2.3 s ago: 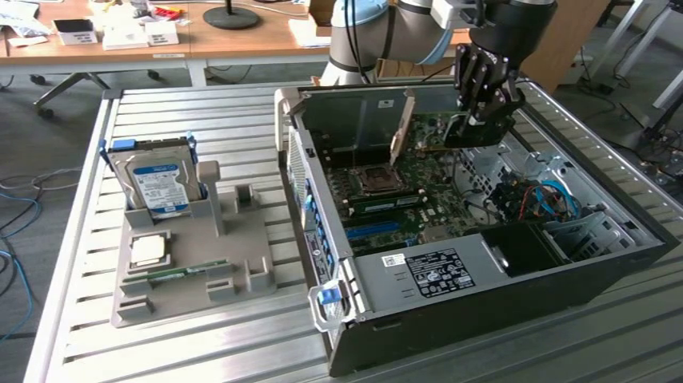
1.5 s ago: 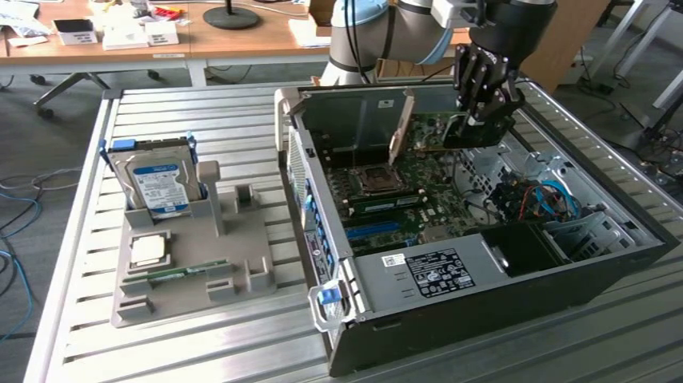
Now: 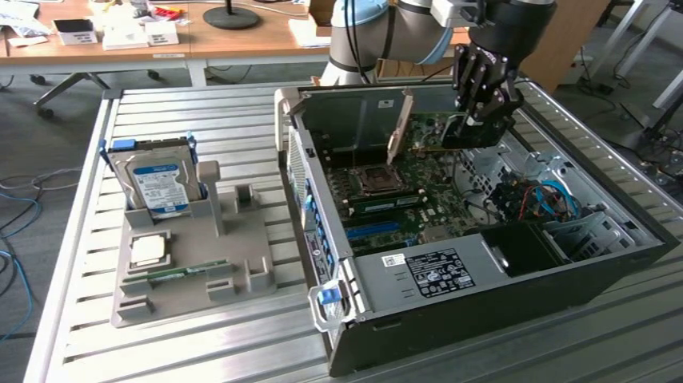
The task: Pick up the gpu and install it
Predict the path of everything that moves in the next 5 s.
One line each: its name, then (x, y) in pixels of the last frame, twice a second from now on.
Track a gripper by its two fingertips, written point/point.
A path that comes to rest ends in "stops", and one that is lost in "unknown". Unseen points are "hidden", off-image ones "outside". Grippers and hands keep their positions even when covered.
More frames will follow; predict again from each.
green graphics card with metal bracket: (446, 130) (446, 130) (445, 131) (444, 131) (443, 131) (442, 133) (441, 135) (438, 138) stops
gripper: (458, 126)/(463, 134) (457, 126)/(462, 134) (457, 126)/(462, 134) (457, 126)/(462, 134) (455, 127)/(460, 135) (453, 129)/(458, 137) (452, 130)/(457, 138) (449, 133)/(454, 141) stops

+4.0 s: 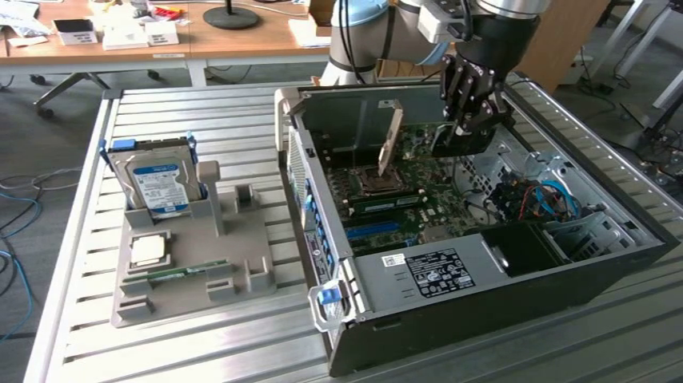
gripper: (447, 135)/(452, 143) (447, 135)/(452, 143) (445, 136)/(450, 144) (443, 138)/(448, 146) (442, 139)/(447, 147) (442, 139)/(447, 147) (441, 141)/(446, 149) (441, 143)/(446, 151) stops

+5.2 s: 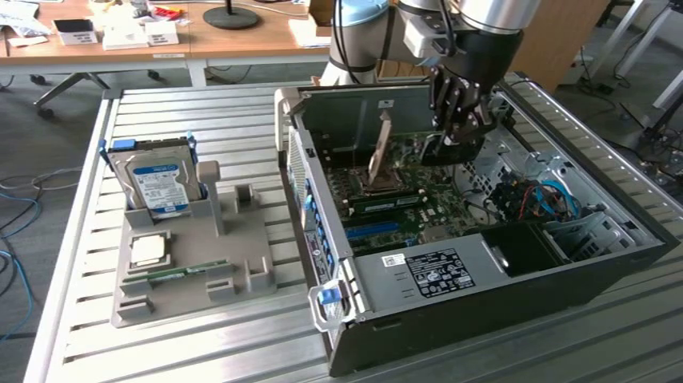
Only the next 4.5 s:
green graphics card with metal bracket: (426, 149) (425, 149) (425, 150) (423, 153) (421, 156) (419, 159) (417, 162) (415, 163) stops
gripper: (436, 145)/(441, 153) (435, 146)/(440, 154) (435, 146)/(440, 154) (434, 149)/(439, 157) (433, 152)/(437, 160) (430, 155)/(435, 163) (427, 158)/(432, 166) (425, 159)/(430, 167) stops

